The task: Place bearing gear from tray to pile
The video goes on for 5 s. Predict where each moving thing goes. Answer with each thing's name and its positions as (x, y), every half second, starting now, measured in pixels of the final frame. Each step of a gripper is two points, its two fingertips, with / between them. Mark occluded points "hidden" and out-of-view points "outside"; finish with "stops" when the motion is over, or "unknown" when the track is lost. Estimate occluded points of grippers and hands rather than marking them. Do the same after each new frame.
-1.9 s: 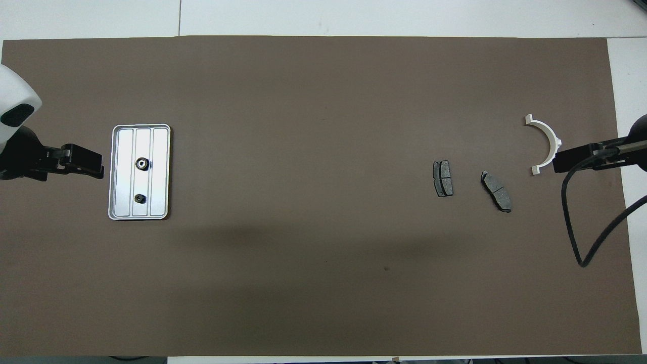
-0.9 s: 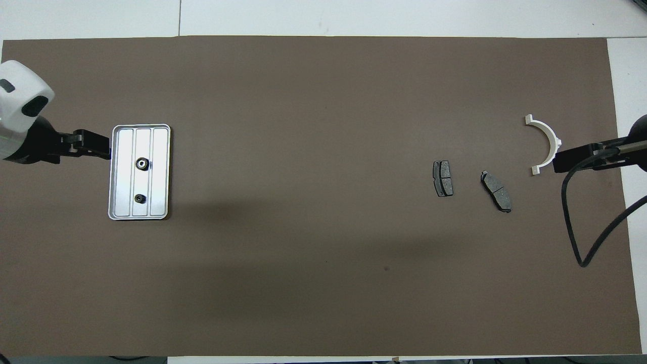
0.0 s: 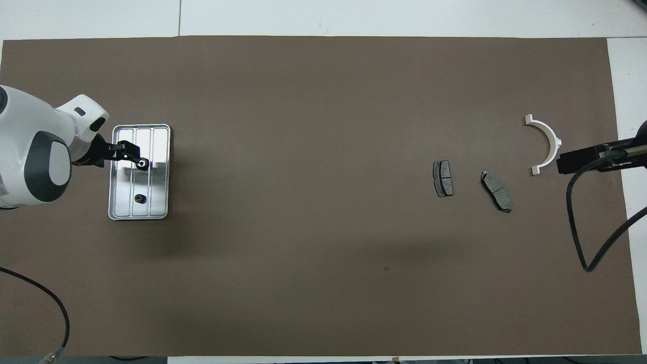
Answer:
larger black bearing gear with silver centre: (143, 163) (143, 163) (143, 163) hidden hidden hidden (280, 174) (280, 174) (280, 174) hidden hidden
robot's left gripper: (135, 158)/(101, 162) (150, 158)/(121, 163) (147, 163)/(131, 166) (158, 152)/(145, 156) (267, 159)/(255, 165) (285, 169)/(273, 175) (283, 171)/(252, 185) (175, 185)/(138, 190) (154, 189)/(119, 191) (146, 196)/(121, 200) (148, 199)/(127, 204)
robot's right gripper: (623, 158)/(563, 165) (625, 163)/(565, 171) (621, 156)/(561, 163) (578, 135)/(526, 142) (576, 134)/(525, 140) (577, 134)/(526, 140) (564, 135)/(513, 141) (456, 148)/(410, 145) (367, 169)/(327, 161) (324, 174)/(289, 164) (304, 175)/(270, 166)

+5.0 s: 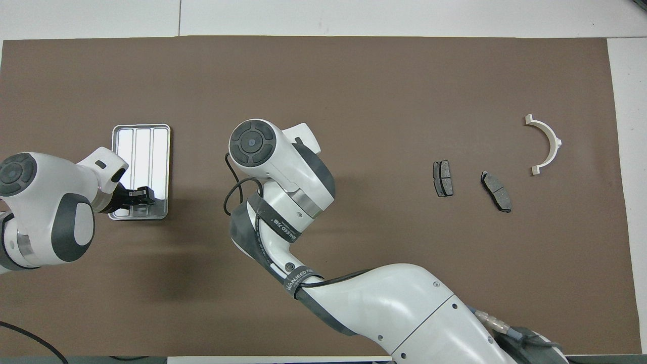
smaller black bearing gear: (141, 198) (141, 198) hidden hidden hidden hidden hidden hidden hidden (288, 176) (288, 176)
robot's left gripper: (148, 199)/(127, 204) (143, 200)/(134, 202) (135, 195)/(126, 197) (114, 192)/(104, 194) (118, 191)/(108, 194) (159, 184)/(149, 187) (259, 177)/(250, 181) (292, 177)/(285, 181) (292, 170)/(270, 182) (178, 162)/(135, 180) (106, 191)/(57, 203)
robot's right gripper: (305, 175)/(271, 165) (299, 181)/(266, 174) (297, 179)/(267, 172) (290, 177)/(272, 173) (288, 175)/(276, 172) (359, 142)/(344, 141) (510, 97)/(493, 100) (506, 102)/(491, 104) (493, 101)/(480, 104) (484, 106)/(471, 108) (481, 108)/(450, 112)

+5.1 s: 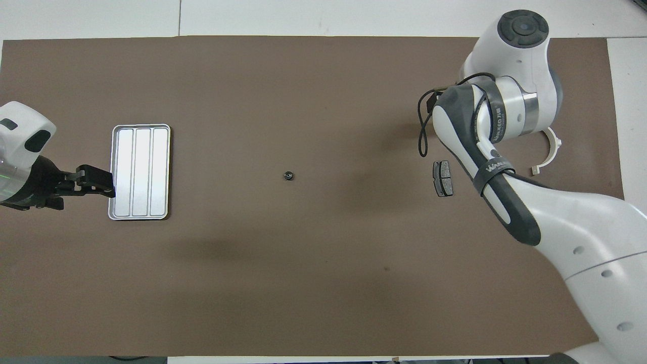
robot's left gripper: (109, 191)/(60, 203) (102, 166)/(54, 178) (104, 172)/(55, 181) (106, 173)/(57, 181) (104, 173)/(55, 181) (92, 175)/(39, 183) stops
robot's right gripper: (472, 110)/(435, 113) (359, 162)/(320, 152) (313, 187)/(279, 176) (307, 184)/(274, 174) (308, 181)/(276, 172) (301, 177)/(281, 171) (297, 174)/(289, 172) (407, 114)/(397, 114) (442, 116)/(433, 117) (447, 120)/(438, 122) (461, 113)/(427, 118)

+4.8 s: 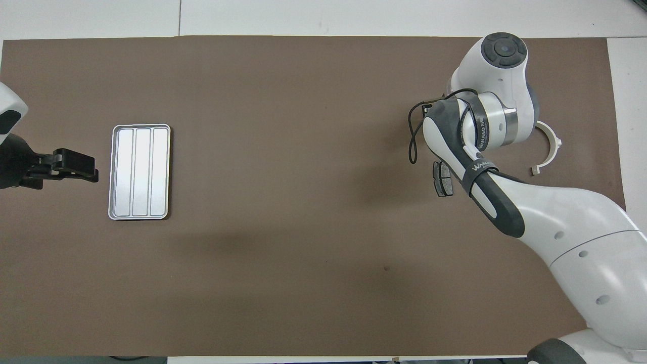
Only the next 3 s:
robot's right gripper: (455, 118)/(429, 121) (463, 111)/(428, 116) (482, 104)/(445, 109) (541, 123)/(494, 129) (591, 166)/(535, 175) stops

